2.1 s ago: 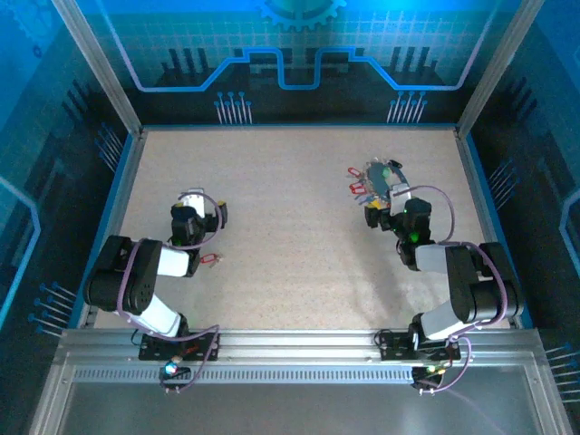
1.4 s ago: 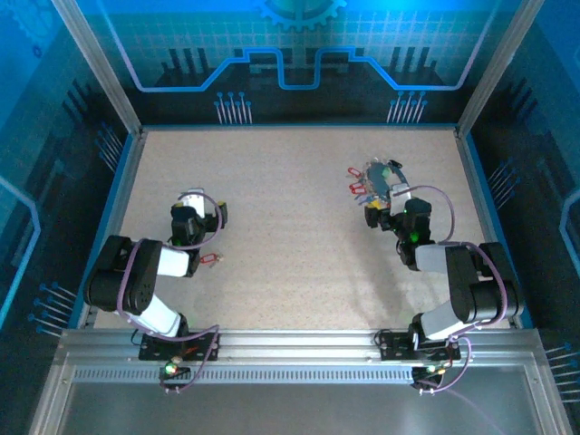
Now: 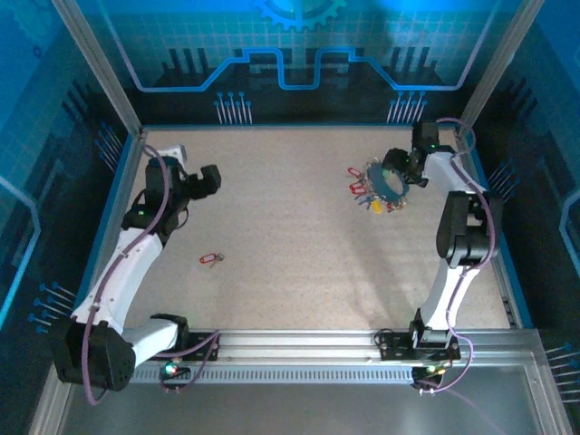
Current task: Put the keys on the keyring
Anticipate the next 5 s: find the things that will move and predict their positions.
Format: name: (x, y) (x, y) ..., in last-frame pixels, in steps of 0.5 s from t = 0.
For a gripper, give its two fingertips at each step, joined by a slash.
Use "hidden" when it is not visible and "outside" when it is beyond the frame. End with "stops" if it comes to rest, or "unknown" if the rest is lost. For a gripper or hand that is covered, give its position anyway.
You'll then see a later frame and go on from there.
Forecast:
metal keyring with tagged keys: (382, 184) (380, 185) (365, 192) (343, 205) (321, 217) (316, 219) (316, 217) (328, 219) (335, 219) stops
robot's left gripper: (179, 179)/(211, 170) (182, 191)/(214, 184) stops
robot's right gripper: (390, 164)/(413, 176) (361, 163)/(382, 173) (326, 182)/(346, 185) (284, 236)/(300, 230) (291, 226)/(300, 223) (281, 228)/(297, 227) (292, 234)/(313, 226) (333, 238)/(354, 233) (317, 237)/(322, 237) (311, 240)/(320, 240) (300, 240)/(311, 238)

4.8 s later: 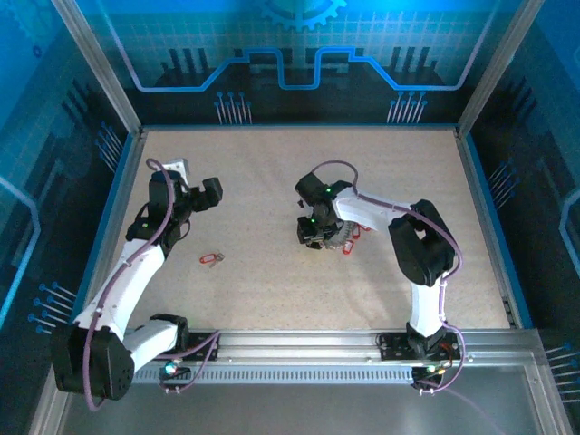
robot's right gripper: (305, 241)/(314, 240) (318, 239)/(326, 239) (320, 240)/(328, 242) (319, 242)/(332, 245) (320, 243)/(332, 246) (321, 242)/(332, 245) (318, 240)/(330, 243) (322, 240)/(327, 242) (323, 240)/(329, 241) (325, 235)/(330, 236) (325, 234)/(332, 236)

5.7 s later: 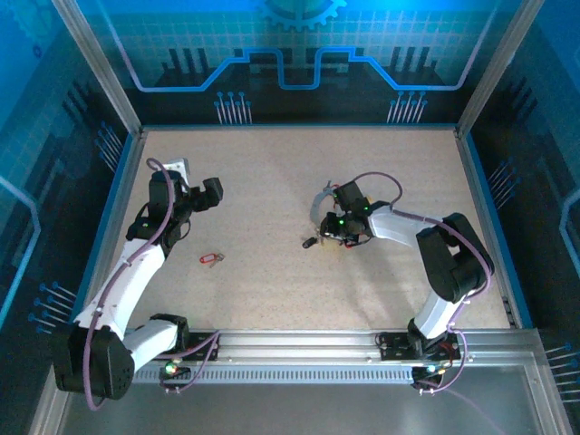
robot's right gripper: (324, 232)/(330, 235) (322, 231)/(327, 233) (322, 231)/(326, 233) (322, 230)/(326, 232) (320, 229)/(325, 232) (318, 229)/(322, 231) (315, 229)/(317, 230) (313, 227)/(316, 230) (307, 225)/(312, 229) (308, 225)/(312, 229) (313, 207)/(320, 201)

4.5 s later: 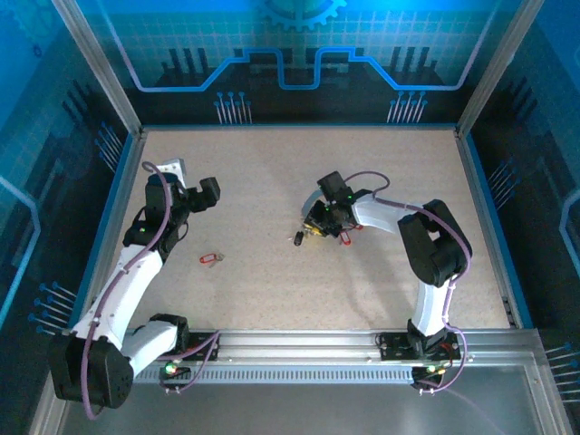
robot's right gripper: (308, 225)/(313, 229) (313, 207)/(320, 202) (314, 227)/(313, 217) (309, 230)/(306, 221) (309, 229)/(306, 220) (309, 228)/(306, 218) (310, 226)/(307, 216) (310, 229)/(307, 220) (309, 225)/(307, 219) (308, 222)/(307, 220) (309, 215)/(309, 215)

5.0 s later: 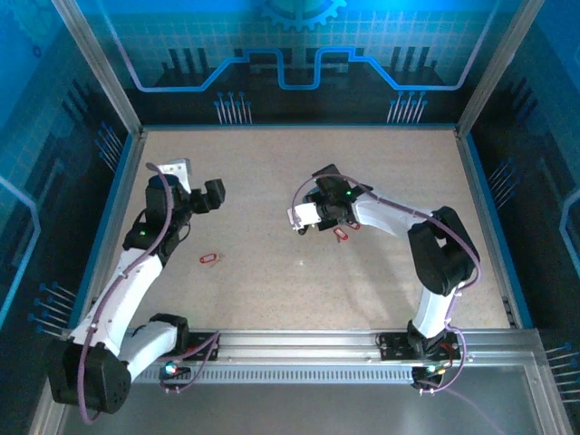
metal keyring with tagged keys: (328, 206) (298, 225) (299, 229) (285, 242) (299, 236) (290, 242) (282, 247) (292, 237) (282, 247) (289, 250) (290, 249)
robot's left gripper: (184, 190)/(217, 184) (242, 190)/(263, 204) (276, 209)/(289, 234) (273, 196)/(289, 223) (270, 192)/(284, 215) (281, 222)/(284, 233) (284, 221)/(286, 228) (285, 225)/(285, 226) (283, 226)/(283, 226) (287, 230)/(288, 231) (281, 226)/(282, 232)
robot's right gripper: (309, 215)/(309, 215) (305, 207)/(305, 206) (301, 211)/(301, 210) (298, 216)/(298, 216) (297, 221)/(297, 221) (294, 217)/(294, 217) (291, 220)/(291, 220) (290, 220)/(290, 219) (292, 232)/(290, 222) (293, 227)/(293, 227) (291, 226)/(291, 226)

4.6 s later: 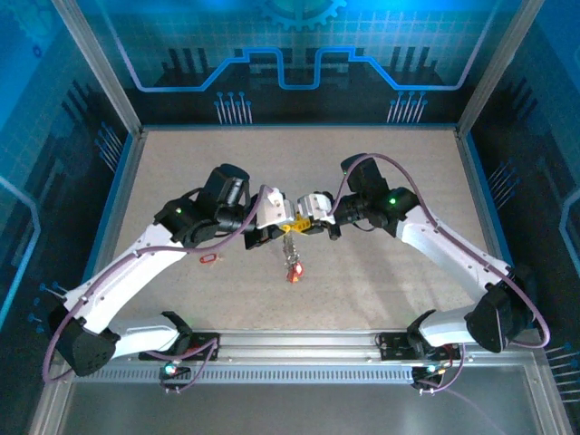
metal keyring with tagged keys: (291, 251) (290, 248) (288, 245) (287, 243) (285, 243) (287, 242) (287, 245) (286, 247) (284, 244) stops
robot's left gripper: (287, 230)/(288, 231) (280, 223)/(282, 231) (283, 222)/(284, 228) (284, 222)/(285, 226) (283, 219)/(285, 229) (276, 218)/(279, 229) (280, 220)/(282, 230) (282, 222)/(285, 232) (282, 224)/(282, 225) (276, 222)/(276, 223) (277, 224)/(278, 224)
robot's right gripper: (293, 227)/(293, 227) (290, 223)/(290, 223) (289, 215)/(289, 215) (289, 218)/(289, 218) (288, 218)/(288, 218) (287, 225)/(287, 225) (287, 225)/(287, 225) (286, 227)/(286, 226) (287, 226)/(286, 220) stops

